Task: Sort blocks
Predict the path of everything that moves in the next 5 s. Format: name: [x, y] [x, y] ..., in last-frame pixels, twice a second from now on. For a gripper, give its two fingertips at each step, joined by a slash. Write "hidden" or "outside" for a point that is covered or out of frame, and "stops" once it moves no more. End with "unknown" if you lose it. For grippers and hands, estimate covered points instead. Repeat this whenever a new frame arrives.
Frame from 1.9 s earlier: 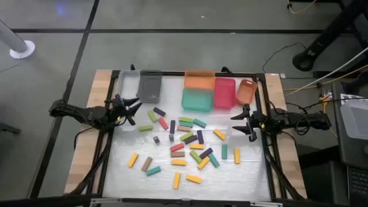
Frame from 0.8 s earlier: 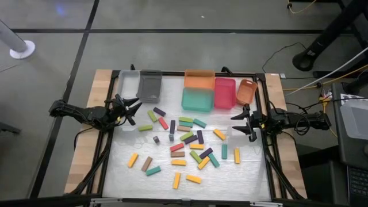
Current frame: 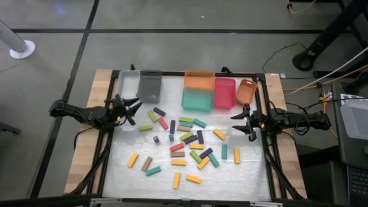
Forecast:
purple block: [156, 140] [156, 140] [156, 140] [156, 140] [156, 140] [156, 140] [156, 140] [156, 140] [156, 139] [158, 131] [153, 106]
robot's left gripper: [139, 99]/[142, 103] [146, 121]/[145, 124] [151, 131]/[151, 136] [156, 136]/[156, 141] [158, 136]/[158, 141] [158, 136]/[159, 141] [159, 134]/[160, 141] [156, 134]/[157, 141] [157, 136]/[158, 140] [161, 128]/[162, 129] [153, 95]/[154, 96]
robot's right gripper: [232, 127]/[230, 119] [232, 126]/[231, 118] [232, 125]/[231, 118] [231, 122]/[231, 114] [231, 122]/[231, 114] [231, 122]/[231, 114] [231, 122]/[231, 114] [231, 122]/[231, 114] [231, 122]/[231, 114] [232, 121]/[231, 113] [228, 120]/[228, 113]

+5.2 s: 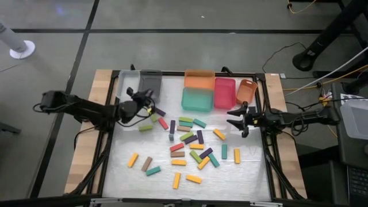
yellow block: [219, 134] [219, 134] [219, 134] hidden hidden hidden hidden hidden hidden [247, 98] [247, 98]
robot's left gripper: [151, 89]/[153, 91] [148, 84]/[151, 86] [152, 87]/[155, 89] [151, 89]/[154, 91] [153, 91]/[156, 94] [154, 92]/[157, 94] [155, 93]/[157, 96] [158, 97]/[160, 100] [162, 105]/[164, 108] [165, 123]/[165, 127] [164, 133]/[164, 137]
robot's right gripper: [226, 120]/[227, 113] [220, 123]/[220, 115] [214, 129]/[217, 123] [214, 135]/[217, 129] [217, 135]/[220, 130] [219, 131]/[221, 128] [231, 112]/[234, 110] [240, 96]/[243, 94] [243, 92]/[247, 89] [240, 91]/[247, 87] [239, 93]/[246, 88]

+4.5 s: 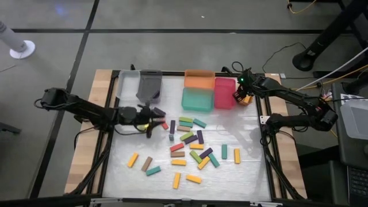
teal block: [171, 137] [171, 137] [171, 137] [173, 136] [170, 128] hidden hidden hidden hidden hidden hidden
robot's left gripper: [165, 121]/[165, 125] [163, 133]/[163, 137] [168, 136]/[168, 140] [174, 136]/[174, 140] [177, 129]/[177, 131] [149, 92]/[150, 93] [130, 88]/[132, 89] [124, 89]/[127, 89] [126, 90]/[131, 90] [128, 90]/[133, 90] [149, 93]/[152, 95]
robot's right gripper: [240, 91]/[247, 87] [239, 93]/[246, 88] [239, 93]/[246, 88] [238, 94]/[244, 90] [231, 95]/[237, 91] [229, 96]/[234, 91] [213, 99]/[216, 93] [205, 118]/[207, 110] [201, 126]/[204, 118] [202, 129]/[204, 122] [200, 129]/[201, 126]

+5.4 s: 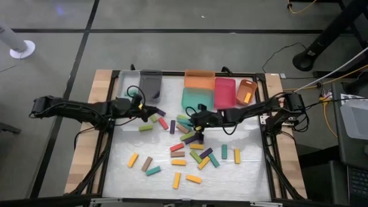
teal block: [184, 121] [181, 119] [177, 116] [176, 116] [175, 115] [175, 115] [174, 115] [167, 99] [145, 85] [129, 89] [130, 91]
robot's left gripper: [157, 109]/[159, 111] [165, 113]/[166, 115] [168, 114]/[169, 115] [168, 113]/[169, 114] [168, 114]/[169, 115] [171, 114]/[172, 115] [172, 114]/[172, 115] [165, 99]/[166, 99] [140, 82]/[141, 83] [126, 89]/[128, 89] [123, 90]/[126, 91]
robot's right gripper: [188, 124]/[188, 121] [180, 120]/[180, 115] [180, 119]/[181, 115] [181, 118]/[181, 113] [179, 119]/[180, 115] [178, 119]/[179, 114] [178, 119]/[179, 114] [181, 126]/[182, 116] [198, 129]/[199, 120] [205, 136]/[206, 129] [204, 148]/[203, 140]

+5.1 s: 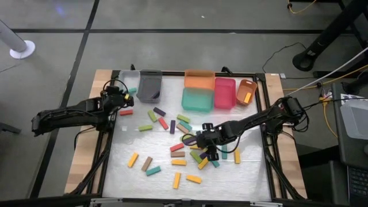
yellow block: [197, 146] hidden hidden hidden hidden hidden [244, 96] stops
robot's left gripper: [123, 90]/[127, 91] [128, 90]/[133, 92] [138, 93]/[142, 95] [144, 103]/[146, 106] [147, 111]/[148, 115] [160, 118]/[160, 123] [169, 129]/[169, 133] [182, 140]/[181, 145] [180, 141]/[180, 146] [177, 146]/[177, 151] [178, 145]/[178, 149]
robot's right gripper: [203, 149]/[202, 141] [198, 152]/[197, 144] [197, 148]/[197, 145] [208, 129]/[208, 125] [228, 102]/[229, 98] [243, 93]/[246, 90] [245, 92]/[247, 89] [240, 94]/[245, 88] stops

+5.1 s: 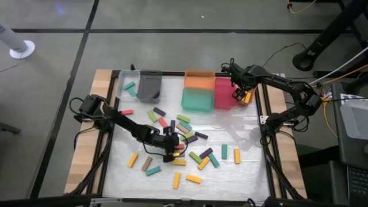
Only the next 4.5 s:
red block: [177, 147] [185, 117] [188, 102] [189, 104] stops
robot's left gripper: [180, 144]/[180, 147] [191, 114]/[192, 118] [191, 95]/[192, 99] [190, 94]/[193, 100] [182, 91]/[184, 97] [172, 101]/[174, 107] [166, 117]/[167, 124] [150, 140]/[152, 146] [142, 153]/[144, 158] [135, 160]/[139, 165]
robot's right gripper: [242, 92]/[248, 85] [230, 94]/[235, 87] [211, 111]/[214, 103] [195, 134]/[196, 124] [185, 155]/[183, 146] [183, 159]/[181, 150] [180, 156]/[179, 150] [177, 141]/[176, 137] [181, 103]/[181, 99] [197, 76]/[198, 72]

